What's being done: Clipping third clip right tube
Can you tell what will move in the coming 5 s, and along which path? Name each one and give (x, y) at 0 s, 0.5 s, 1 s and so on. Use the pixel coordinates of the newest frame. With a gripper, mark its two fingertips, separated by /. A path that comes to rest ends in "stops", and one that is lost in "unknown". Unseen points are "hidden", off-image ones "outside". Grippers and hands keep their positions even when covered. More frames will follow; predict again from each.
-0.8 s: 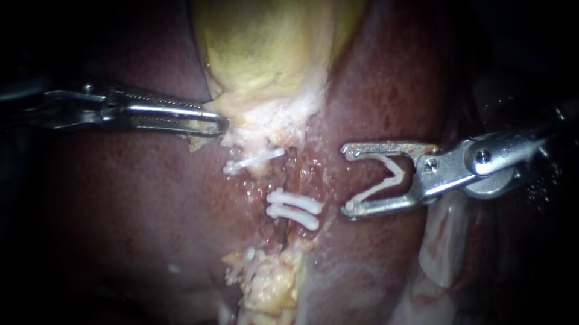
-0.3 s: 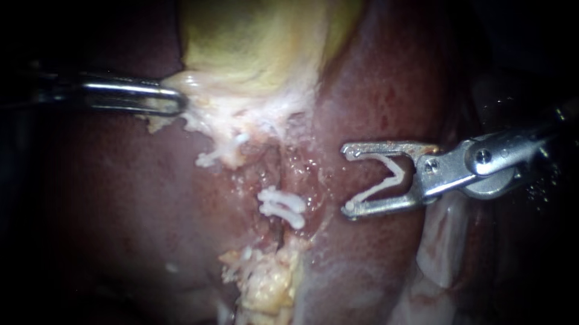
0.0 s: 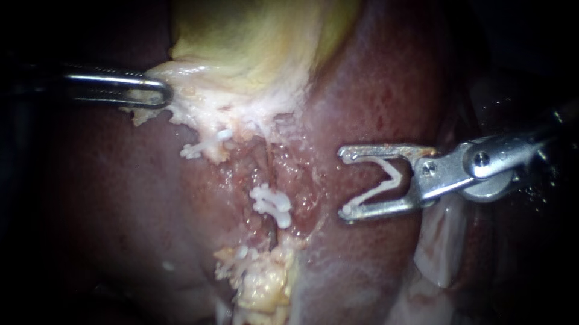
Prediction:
white surgical clip: (373, 181) (336, 195) (314, 187) (297, 177) (283, 175) (274, 171) (268, 175) (263, 184) (258, 178) (254, 166) (256, 162)
white surgical clip: (272, 196) (272, 196) (271, 195) (264, 198) (264, 200) (269, 200) (272, 204) (274, 211) (272, 208) (269, 201) (272, 201)
white surgical clip: (273, 211) (273, 211) (272, 210) (265, 212) (265, 214) (271, 215) (273, 219) (275, 225) (273, 222) (270, 216) (272, 216)
right gripper: (340, 153)/(341, 215) (305, 175)/(306, 227) (285, 170)/(284, 215) (273, 160)/(266, 201) (259, 158)/(252, 198) (246, 156)/(243, 194) (238, 160)/(235, 198) (227, 167)/(229, 209) (221, 165)/(224, 200) (218, 159)/(217, 178) (218, 157)/(219, 170)

